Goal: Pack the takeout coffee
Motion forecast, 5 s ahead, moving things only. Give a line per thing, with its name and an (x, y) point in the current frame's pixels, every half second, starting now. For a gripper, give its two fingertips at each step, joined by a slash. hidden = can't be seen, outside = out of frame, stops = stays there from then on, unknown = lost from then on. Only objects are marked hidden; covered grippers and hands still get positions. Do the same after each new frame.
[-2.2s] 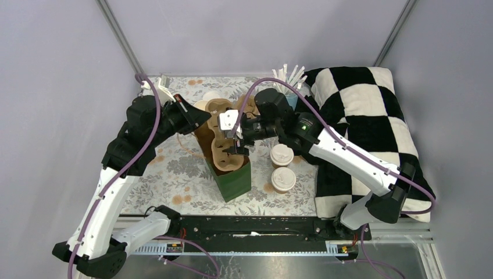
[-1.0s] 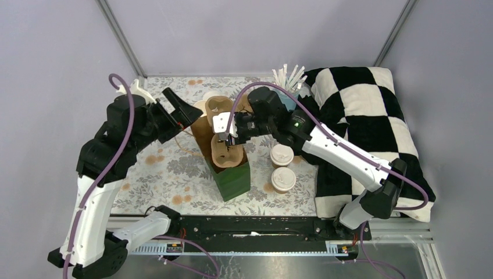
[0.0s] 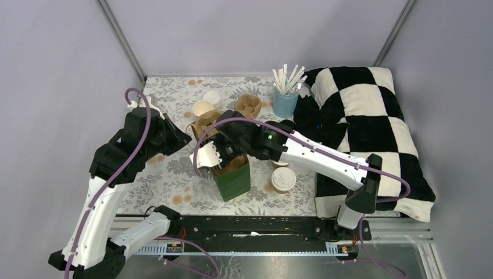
green paper bag: (223, 158) (228, 162) (227, 163) (226, 162) (224, 161) (223, 160) (221, 149) (231, 153) (223, 143) (216, 146) (214, 146)
brown cardboard cup carrier: (220, 141) (225, 148) (225, 154) (225, 159) (224, 162) (224, 165) (223, 157) (235, 160) (220, 152) (219, 155) (218, 156)
robot's left gripper: (190, 137)/(190, 137) (192, 134)/(192, 134) (193, 132)/(193, 132) (188, 137)/(188, 137) (190, 133)/(190, 133) (195, 133)/(195, 133) (193, 115)/(193, 115) (196, 113)/(196, 113) (200, 102)/(200, 102) (196, 111)/(197, 111) (179, 135)/(202, 122)
robot's right gripper: (220, 151)/(215, 140) (225, 156)/(220, 145) (224, 163)/(221, 151) (224, 164)/(222, 149) (217, 148)/(223, 122) (241, 125)/(268, 115) (239, 129)/(239, 129) (245, 128)/(245, 128) (245, 128)/(245, 128) (221, 145)/(239, 139) (241, 90)/(265, 79)

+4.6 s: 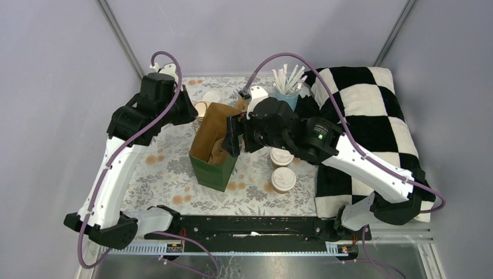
green paper bag: (215, 146) (213, 146) (216, 148) (218, 149) (221, 151) (226, 152) (226, 155) (224, 154) (218, 150) stops
robot's left gripper: (194, 112)/(196, 112) (181, 142)/(203, 128) (184, 168)/(201, 156) (189, 164)/(204, 153) (185, 155)/(200, 145) (170, 146)/(190, 137) (188, 152)/(199, 146) (192, 145)/(192, 145) (186, 135)/(186, 135) stops
robot's right gripper: (222, 145)/(242, 136) (238, 91)/(260, 79) (222, 110)/(233, 101) (224, 106)/(226, 104) (238, 115)/(238, 115) (250, 128)/(250, 128) (254, 128)/(254, 128) (251, 132)/(254, 132) (252, 138)/(267, 136) (282, 160)/(306, 152) (274, 178)/(296, 170)

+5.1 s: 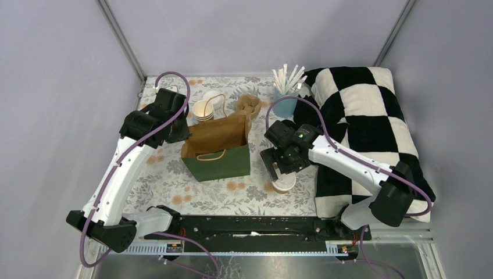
coffee cup with white lid: (283, 180) (283, 180) (283, 180) (283, 180) (283, 180) (283, 180) (283, 180) (283, 180) (283, 180) (288, 175) (279, 148)
robot's right gripper: (274, 180)/(295, 171) (275, 181)/(295, 171) (273, 181)/(293, 171) (272, 184)/(293, 174) (273, 183)/(293, 173) (274, 183)/(293, 174) (273, 184)/(293, 174) (273, 183)/(291, 173) (273, 183)/(291, 174) (279, 178)/(298, 170) (278, 150)/(296, 136)

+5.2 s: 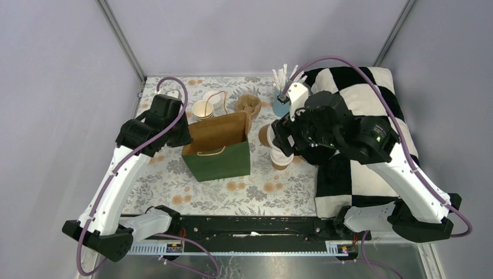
green paper bag: (217, 147) (219, 151) (221, 154) (223, 157) (219, 156) (220, 162) (221, 162) stops
coffee cup with white lid: (273, 136) (262, 138) (252, 141) (242, 143) (240, 167) (237, 161) hidden (239, 160) (239, 161) (240, 162) hidden
robot's left gripper: (190, 139)/(190, 139) (197, 146)/(197, 146) (196, 151)/(196, 151) (193, 151)/(193, 151) (188, 144)/(188, 144) (192, 144)/(192, 144) (193, 143)/(193, 143) (192, 141)/(192, 141) (193, 141)/(193, 141) stops
robot's right gripper: (274, 141)/(291, 125) (258, 137)/(271, 117) (247, 149)/(256, 126) (244, 151)/(249, 127) (244, 173)/(248, 149) (234, 169)/(241, 145) (229, 165)/(234, 141) (234, 168)/(237, 145) (240, 169)/(243, 147) stops

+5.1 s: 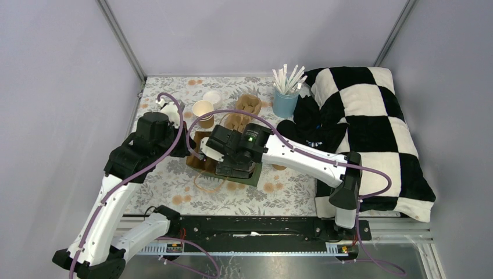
robot's right gripper: (242, 171)/(245, 150) (244, 173)/(247, 152) (246, 174)/(249, 154) (243, 173)/(246, 154) (241, 176)/(243, 157) (240, 172)/(244, 153) (232, 161)/(239, 141) (230, 155)/(239, 136) (230, 154)/(241, 136) (229, 149)/(241, 130) (229, 149)/(241, 130)

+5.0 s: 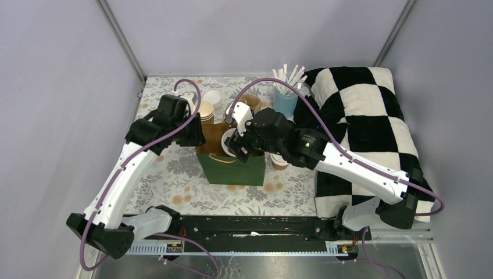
coffee cup with white lid: (233, 143) (234, 146) (227, 158) (220, 160) hidden hidden hidden hidden hidden hidden hidden
robot's left gripper: (199, 140)/(204, 140) (200, 132)/(200, 132) (196, 142)/(196, 142) (195, 148)/(195, 148) (193, 153)/(193, 153) (192, 149)/(192, 149) (194, 147)/(194, 147) (195, 147)/(195, 147) (195, 148)/(195, 148) stops
robot's right gripper: (229, 148)/(241, 130) (230, 152)/(241, 132) (222, 170)/(229, 148) (225, 171)/(228, 150) (220, 174)/(222, 153) (228, 169)/(228, 149) (230, 167)/(229, 148) (235, 161)/(233, 142) (235, 156)/(235, 138) (233, 160)/(233, 141) (229, 169)/(230, 149)

